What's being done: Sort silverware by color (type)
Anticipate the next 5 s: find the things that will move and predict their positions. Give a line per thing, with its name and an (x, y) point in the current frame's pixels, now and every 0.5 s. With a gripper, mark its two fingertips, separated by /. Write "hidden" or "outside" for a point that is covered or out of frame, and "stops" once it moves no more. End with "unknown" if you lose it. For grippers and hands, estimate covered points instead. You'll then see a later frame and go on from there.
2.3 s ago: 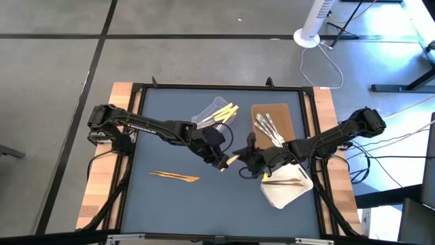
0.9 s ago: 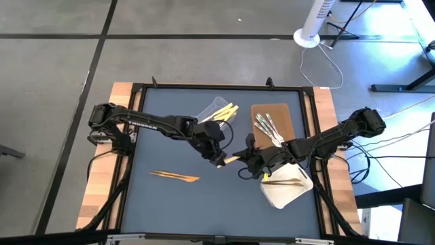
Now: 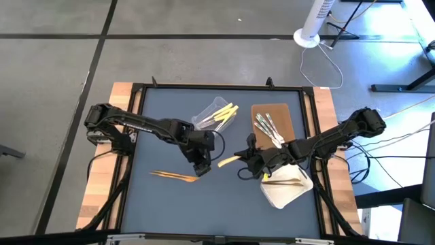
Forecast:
yellow-handled knife: (239, 157) (237, 149) (237, 142) (239, 140) (241, 142) (242, 141) (242, 141) (242, 142) (242, 142) (238, 139) (226, 128)
robot's left gripper: (205, 167)/(207, 170) (206, 152)/(208, 155) (222, 146)/(223, 150) (218, 136)/(219, 141) (226, 134)/(226, 139) (235, 134)/(235, 139) (240, 136)/(240, 142) (240, 137)/(240, 142) (240, 138)/(240, 140) (239, 138)/(239, 140) (231, 124)/(231, 126)
robot's right gripper: (235, 156)/(235, 156) (232, 146)/(232, 146) (231, 140)/(231, 140) (233, 136)/(233, 136) (234, 141)/(234, 141) (235, 141)/(235, 140) (235, 141)/(235, 141) (235, 141)/(235, 141) (235, 141)/(235, 141) (235, 141)/(237, 131) (246, 144)/(248, 134)

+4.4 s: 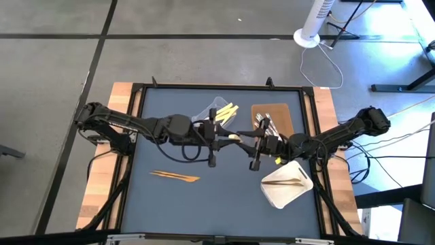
yellow-handled knife: (241, 141) (228, 130) (216, 119) (210, 115) (212, 119) (213, 120) (214, 122) (214, 122) (210, 120) (206, 118) (205, 118)
robot's left gripper: (240, 137)/(240, 139) (231, 130)/(232, 132) (222, 103)/(222, 104) (216, 107)/(217, 108) (219, 117)/(220, 118) (220, 115)/(221, 116) (221, 113)/(222, 115) (220, 112)/(222, 116) (220, 113)/(223, 117) (219, 109)/(223, 114) (198, 138)/(200, 143)
robot's right gripper: (235, 141)/(237, 132) (243, 144)/(245, 134) (249, 146)/(251, 136) stops

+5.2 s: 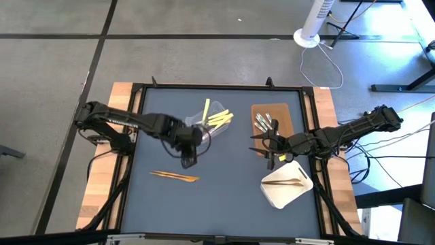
wooden fork: (173, 177) (173, 177) (173, 177) (173, 177) (173, 178) (173, 179) (173, 179) (173, 179) (173, 176) (175, 176) (182, 178)
robot's left gripper: (193, 147)/(195, 153) (181, 164)/(182, 170) (166, 175)/(167, 181) (166, 176)/(166, 182) (167, 174)/(168, 180) (167, 174)/(167, 180) (166, 173)/(166, 180) (166, 174)/(166, 178) (166, 176)/(166, 177) (166, 176)/(166, 176) (175, 179)/(175, 179)

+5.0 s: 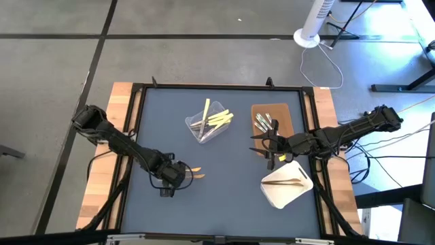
wooden fork: (182, 178) (203, 171) (209, 169) (213, 165) stops
robot's left gripper: (175, 179)/(175, 179) (192, 179)/(192, 179) (208, 172)/(209, 172) (213, 164)/(213, 164) (220, 160)/(220, 160) stops
robot's right gripper: (250, 148)/(251, 138) (250, 151)/(250, 141) (244, 159)/(243, 149) (236, 168)/(234, 159) (231, 170)/(228, 161) (222, 164)/(219, 156) (222, 161)/(219, 154) (221, 159)/(220, 155) stops

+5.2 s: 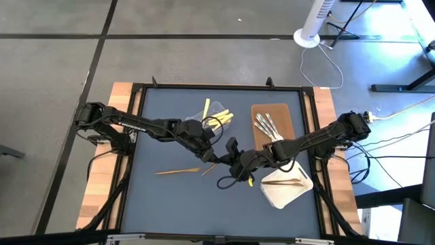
wooden fork: (216, 164) (222, 168) (241, 174) (261, 180) (276, 180) (284, 178) stops
robot's right gripper: (220, 160)/(220, 160) (224, 164)/(224, 164) (239, 171)/(239, 171) (264, 178)/(264, 178) (274, 182)/(274, 182) (279, 178)/(279, 178) (281, 179)/(281, 179) (281, 178)/(281, 178) (282, 178)/(282, 178) (283, 178)/(283, 177) (283, 180)/(282, 174)

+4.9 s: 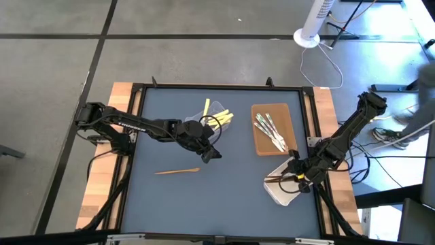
white tower fan: (315, 20) (315, 20) (315, 20) (315, 20) (315, 20) (315, 20) (314, 21) (313, 21) (308, 22) (237, 17) (168, 10)
robot's left gripper: (220, 154)/(221, 156) (220, 154)/(221, 156) (220, 154)/(221, 156) (219, 155)/(221, 158) (202, 166)/(203, 170) (173, 168)/(173, 173) (171, 171)/(171, 176) (171, 171)/(172, 176) (169, 170)/(170, 175) stops
robot's right gripper: (283, 180)/(282, 175) (284, 181)/(282, 173) (284, 183)/(281, 175) (285, 186)/(281, 178) (279, 172)/(278, 163) (275, 171)/(274, 162) (261, 169)/(261, 159) (256, 167)/(255, 158) stops

